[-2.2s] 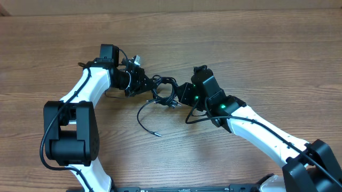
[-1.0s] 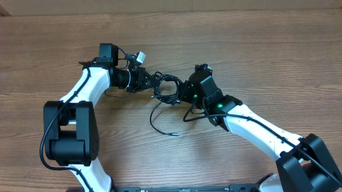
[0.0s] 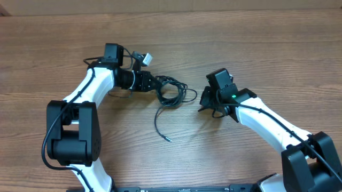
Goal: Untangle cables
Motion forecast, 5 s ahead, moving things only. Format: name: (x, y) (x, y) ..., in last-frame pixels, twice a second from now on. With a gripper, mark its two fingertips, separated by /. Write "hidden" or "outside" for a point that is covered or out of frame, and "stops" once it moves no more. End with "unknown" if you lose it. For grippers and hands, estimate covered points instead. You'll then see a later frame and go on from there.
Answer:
tangled black cables: (172, 95) (172, 95) (173, 94) (177, 94) (180, 97) (185, 95) (191, 87) (191, 90) (190, 93) (190, 92) (180, 93)
robot's left gripper: (159, 84)/(159, 84) (157, 84)/(157, 84) (162, 83)/(163, 83) (165, 82)/(165, 82) (168, 86)/(168, 86) (166, 85)/(166, 85) (155, 86)/(161, 84) (157, 84)/(165, 84) (172, 77)/(181, 80) (178, 80)/(187, 83) (167, 89)/(167, 89)
robot's right gripper: (208, 98)/(208, 98) (192, 95)/(201, 99) (192, 95)/(200, 98) (197, 92)/(197, 92) (214, 104)/(214, 104) (245, 107)/(245, 107) (219, 98)/(219, 98) (193, 112)/(193, 112) (202, 114)/(202, 114) (202, 114)/(202, 114) (198, 111)/(199, 111)

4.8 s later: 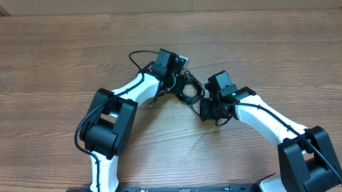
tangled black cables: (189, 92) (167, 95) (178, 96) (187, 97) (182, 96) (174, 96) (172, 98) (171, 99) stops
robot's left gripper: (181, 84)/(181, 84) (156, 89)/(156, 89) (171, 90)/(171, 90) (173, 89)/(173, 88) (163, 85)/(163, 85) (151, 84)/(151, 84) (148, 84)/(148, 84) (152, 87)/(152, 87) (147, 91)/(155, 91) (150, 86)/(155, 86) (154, 86)/(159, 86)
robot's right gripper: (202, 113)/(202, 113) (190, 105)/(197, 109) (198, 101)/(198, 101) (220, 112)/(220, 112) (252, 117)/(252, 117) (247, 112)/(247, 112) (217, 101)/(217, 101) (204, 100)/(204, 100) (200, 102)/(200, 102) (203, 108)/(203, 108) (202, 111)/(202, 111)

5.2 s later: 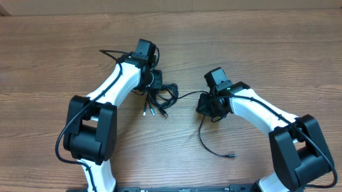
tangled black cables: (170, 101) (169, 100) (169, 97) (167, 94) (162, 98) (158, 106) (157, 109) (157, 110) (157, 113) (158, 116) (159, 116)
robot's left gripper: (152, 86)/(157, 86) (156, 87)/(156, 87) (162, 78)/(162, 78) (164, 70)/(164, 70) (154, 79)/(154, 79) (151, 87)/(151, 87) (148, 84)/(157, 84) (141, 89)/(148, 89) (143, 96)/(149, 96) (143, 102)/(148, 101) (147, 102)/(148, 102)
robot's right gripper: (202, 111)/(202, 111) (199, 112)/(203, 113) (190, 110)/(202, 110) (186, 83)/(200, 84) (180, 87)/(194, 89) (179, 92)/(190, 95) (172, 95)/(183, 98) (172, 98)/(184, 100) (172, 97)/(183, 100) (173, 98)/(184, 101) (175, 102)/(184, 105)

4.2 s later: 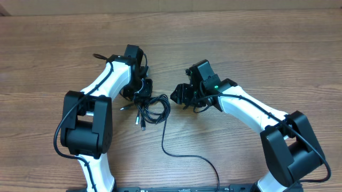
tangled black cables: (158, 115) (158, 116) (159, 116) (159, 117) (159, 117) (159, 117) (159, 115) (163, 103) (166, 104) (167, 112) (167, 113)
robot's left gripper: (143, 98)/(149, 98) (144, 102)/(148, 102) (151, 90)/(151, 90) (146, 79)/(150, 78) (145, 106)/(150, 105) (145, 110)/(149, 109) (146, 110)/(146, 110) (152, 89)/(152, 89) (163, 97)/(164, 97) (163, 95)/(163, 95) (161, 95)/(161, 95)
robot's right gripper: (172, 97)/(183, 100) (174, 102)/(185, 105) (175, 102)/(183, 105) (177, 92)/(185, 97) (172, 102)/(181, 107) (172, 102)/(182, 107) (173, 102)/(182, 107) (176, 104)/(187, 108) (179, 102)/(190, 107) (179, 102)/(189, 106) (173, 98)/(181, 101)

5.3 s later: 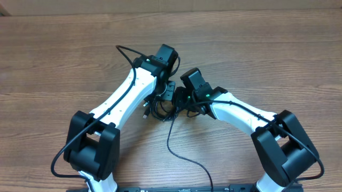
tangled black cables: (167, 114) (167, 114) (168, 114) (168, 114) (168, 114) (168, 113) (167, 113) (168, 113) (165, 105) (163, 79) (166, 84)
robot's left gripper: (161, 97)/(161, 97) (161, 97)/(161, 97) (162, 97)/(162, 97) (161, 93)/(167, 94) (161, 93)/(166, 93) (157, 93)/(162, 93) (156, 94)/(162, 93) (159, 96)/(159, 96) (161, 80)/(161, 80) (155, 51)/(155, 51) (158, 52)/(158, 52)
robot's right gripper: (172, 99)/(181, 102) (175, 100)/(179, 102) (177, 102)/(177, 102) (177, 102)/(177, 102) (177, 102)/(177, 102) (177, 102)/(177, 102) (178, 102)/(178, 102) (178, 102)/(178, 102) (178, 102)/(178, 102) (183, 99)/(183, 99) (188, 82)/(190, 86)

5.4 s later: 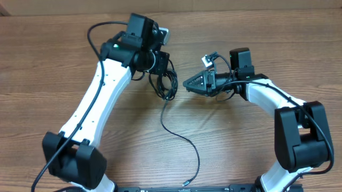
tangled black cables: (168, 92) (166, 92) (167, 93) (167, 93) (168, 95) (169, 98) (173, 103) stops
robot's left gripper: (165, 65)/(165, 65) (161, 65)/(161, 65) (164, 68)/(164, 68) (167, 69)/(167, 69) (169, 69)/(169, 69) (158, 73)/(158, 73) (153, 89)/(153, 89) (152, 85)/(159, 85) (160, 78)/(168, 80) (159, 83)/(166, 86) (138, 81)/(143, 81)
robot's right gripper: (184, 86)/(186, 89) (174, 90)/(177, 91) (175, 89)/(177, 90) (175, 87)/(176, 87) (175, 87)/(175, 87) (177, 91)/(177, 91) (186, 100)/(186, 100) stops

